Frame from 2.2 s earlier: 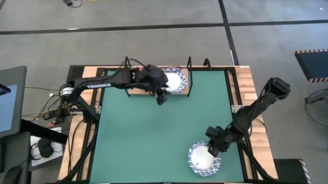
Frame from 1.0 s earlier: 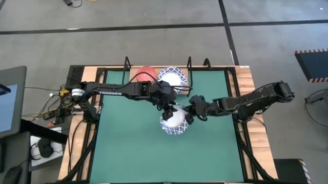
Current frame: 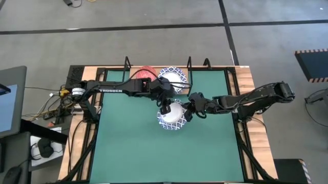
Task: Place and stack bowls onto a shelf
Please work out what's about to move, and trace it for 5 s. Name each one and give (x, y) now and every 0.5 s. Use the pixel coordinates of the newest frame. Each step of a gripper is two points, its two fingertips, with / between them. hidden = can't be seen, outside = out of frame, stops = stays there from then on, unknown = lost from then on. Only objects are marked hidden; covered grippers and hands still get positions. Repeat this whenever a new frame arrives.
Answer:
blue and white patterned bowl: (172, 114) (171, 97) (169, 79) (168, 66) (171, 71) (171, 76) (172, 79) stops
robot's left gripper: (173, 98)/(174, 102) (173, 93)/(173, 94) (171, 61)/(171, 61) (170, 53)/(170, 53) (172, 59)/(172, 59) (172, 65)/(173, 66) (169, 61)/(171, 64) (172, 59)/(172, 60) (174, 56)/(174, 56) (180, 73)/(180, 73) (174, 65)/(174, 65)
robot's right gripper: (181, 105)/(181, 105) (178, 102)/(179, 101) (184, 99)/(187, 97) (184, 101)/(187, 100) (183, 101)/(186, 100) (181, 101)/(184, 99) (182, 100)/(185, 99) (178, 91)/(180, 89) (198, 81)/(199, 78) (198, 91)/(198, 90) (197, 96)/(197, 96)

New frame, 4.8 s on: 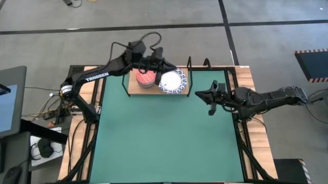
robot's left gripper: (177, 68)/(177, 68) (177, 84)/(177, 84) (168, 88)/(168, 88) (155, 94)/(155, 94) (141, 98)/(141, 98) (133, 95)/(133, 95) (130, 91)/(130, 91) (122, 96)/(122, 96) (123, 98)/(123, 98) (125, 101)/(125, 101) (126, 102)/(126, 102)
robot's right gripper: (195, 93)/(195, 92) (196, 105)/(196, 105) (197, 106)/(197, 106) (198, 112)/(198, 112) (205, 112)/(205, 111) (208, 110)/(208, 110) (210, 107)/(210, 107) (210, 109)/(210, 108) (210, 111)/(209, 110) (208, 114)/(208, 113) (207, 113)/(207, 113)

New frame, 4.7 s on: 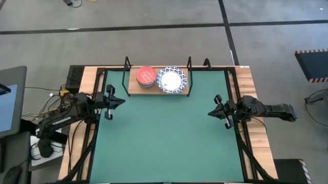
robot's left gripper: (125, 101)/(125, 101) (127, 106)/(127, 106) (126, 107)/(126, 107) (123, 106)/(123, 106) (126, 107)/(126, 107) (128, 109)/(128, 109) (128, 107)/(128, 107) stops
robot's right gripper: (208, 114)/(208, 114) (207, 113)/(207, 113) (207, 115)/(207, 115) (207, 115)/(207, 115) (207, 115)/(207, 115) (207, 115)/(207, 115) (207, 115)/(207, 115) (207, 115)/(207, 115) (214, 85)/(214, 85) (212, 86)/(212, 86) (207, 100)/(207, 100)

